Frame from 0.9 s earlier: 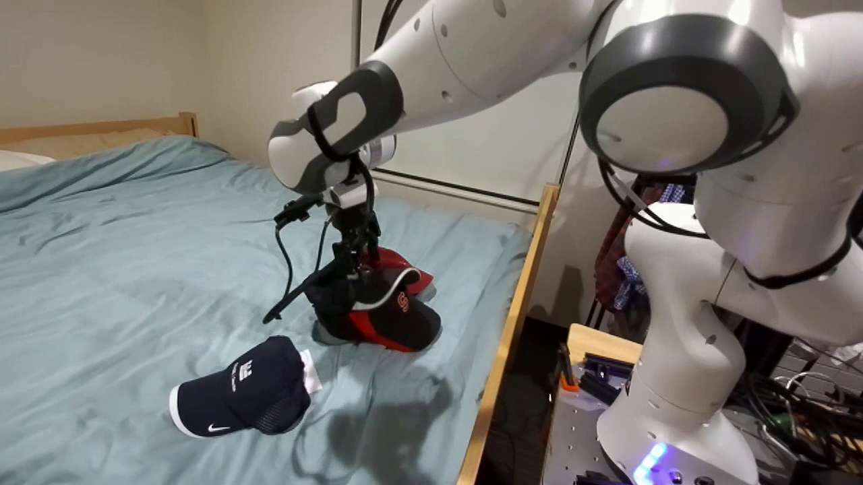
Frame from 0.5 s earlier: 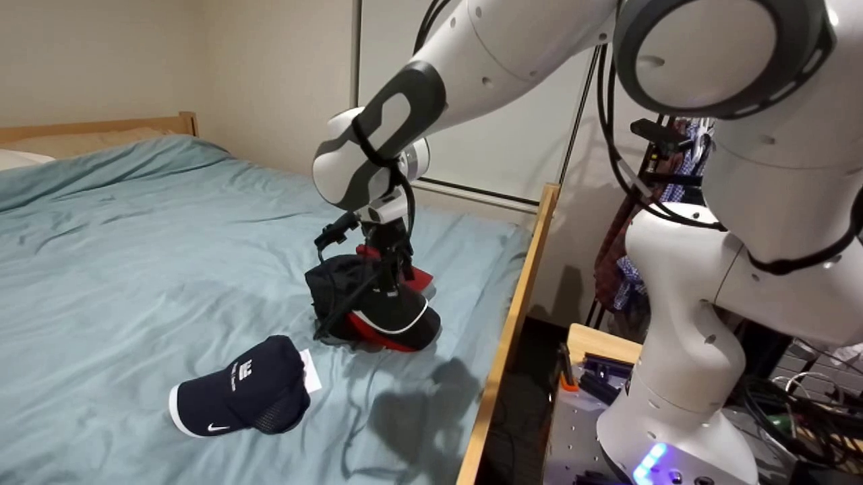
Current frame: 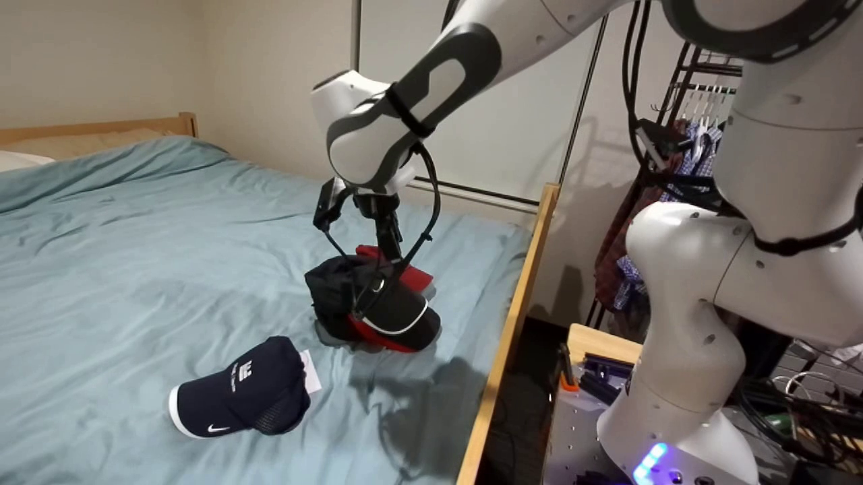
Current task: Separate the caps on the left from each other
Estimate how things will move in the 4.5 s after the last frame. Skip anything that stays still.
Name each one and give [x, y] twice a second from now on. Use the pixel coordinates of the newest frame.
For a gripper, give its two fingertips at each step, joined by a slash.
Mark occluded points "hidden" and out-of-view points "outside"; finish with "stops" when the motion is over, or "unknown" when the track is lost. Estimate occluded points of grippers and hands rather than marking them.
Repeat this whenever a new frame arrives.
gripper: [401, 267]/[399, 242] [390, 266]/[379, 240] [379, 251]/[360, 227] [380, 249]/[348, 232] [396, 248]/[358, 236] [406, 251]/[360, 248] [420, 256]/[373, 261] [425, 261]/[382, 277] [424, 265]/[387, 288] [399, 244]/[368, 267]

